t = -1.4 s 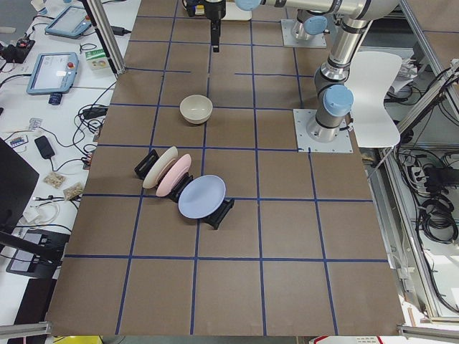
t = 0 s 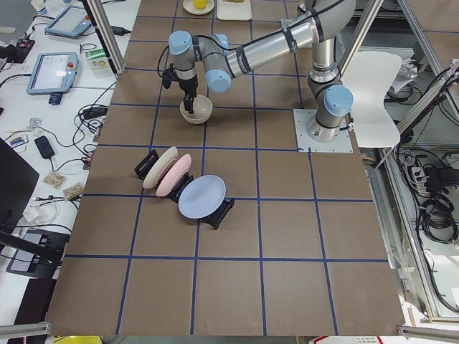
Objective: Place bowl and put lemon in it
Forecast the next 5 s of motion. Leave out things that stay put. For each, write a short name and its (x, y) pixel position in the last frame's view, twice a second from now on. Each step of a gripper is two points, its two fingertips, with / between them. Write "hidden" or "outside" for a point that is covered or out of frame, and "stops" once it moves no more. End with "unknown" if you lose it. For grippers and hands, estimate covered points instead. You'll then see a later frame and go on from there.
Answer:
cream bowl: (196, 109) (196, 109) (195, 109) (194, 108) (193, 90) (198, 74) (203, 62) stops
yellow lemon: (200, 4) (200, 4) (200, 4) (200, 4) (200, 3) (199, 2) (199, 1) hidden hidden hidden (202, 56)
right gripper: (190, 114)/(189, 108) (190, 124)/(189, 119) (191, 129)/(189, 124) (191, 123)/(190, 120) (193, 103)/(192, 100) (199, 86)/(199, 83) (204, 73)/(203, 70) (203, 75)/(202, 72) (199, 72)/(199, 66) (205, 63)/(205, 58) (211, 60)/(211, 55)
left gripper: outside outside outside outside (201, 4)/(200, 1) outside outside outside outside outside (202, 59)/(202, 53)

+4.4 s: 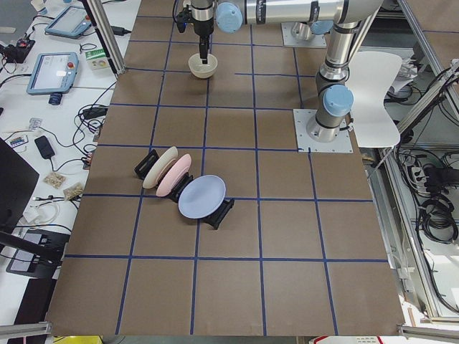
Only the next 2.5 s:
yellow lemon: hidden (202, 56) (204, 61) (204, 64) stops
right gripper: (204, 64)/(204, 59) (210, 60)/(210, 55) (214, 59)/(214, 54) stops
left gripper: outside (202, 59)/(202, 53) (203, 65)/(204, 58) (202, 69)/(203, 62) (202, 59)/(203, 53) (202, 43)/(203, 38)

